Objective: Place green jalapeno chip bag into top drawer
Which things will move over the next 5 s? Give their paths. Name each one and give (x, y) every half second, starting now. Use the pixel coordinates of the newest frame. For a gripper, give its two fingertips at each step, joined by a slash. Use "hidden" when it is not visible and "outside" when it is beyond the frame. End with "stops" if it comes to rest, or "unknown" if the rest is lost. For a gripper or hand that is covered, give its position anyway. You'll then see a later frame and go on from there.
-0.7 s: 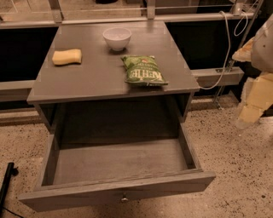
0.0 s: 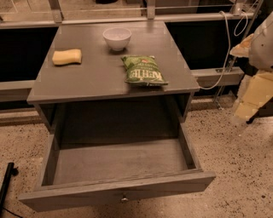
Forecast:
green jalapeno chip bag: (144, 71) (144, 71) (144, 71) (144, 71) (145, 68) (149, 70) (156, 86) (163, 102) (164, 112) (162, 117) (161, 117)
robot gripper with tan fingers: (230, 52)/(236, 123) (190, 54)/(199, 118) (151, 55)/(162, 112) (139, 62)/(145, 95) (143, 64)/(145, 77) (151, 65)/(151, 71) (158, 77)/(160, 84) (165, 89)/(168, 96) (164, 100)/(168, 107) (160, 107)/(164, 113) (159, 107)/(162, 112)

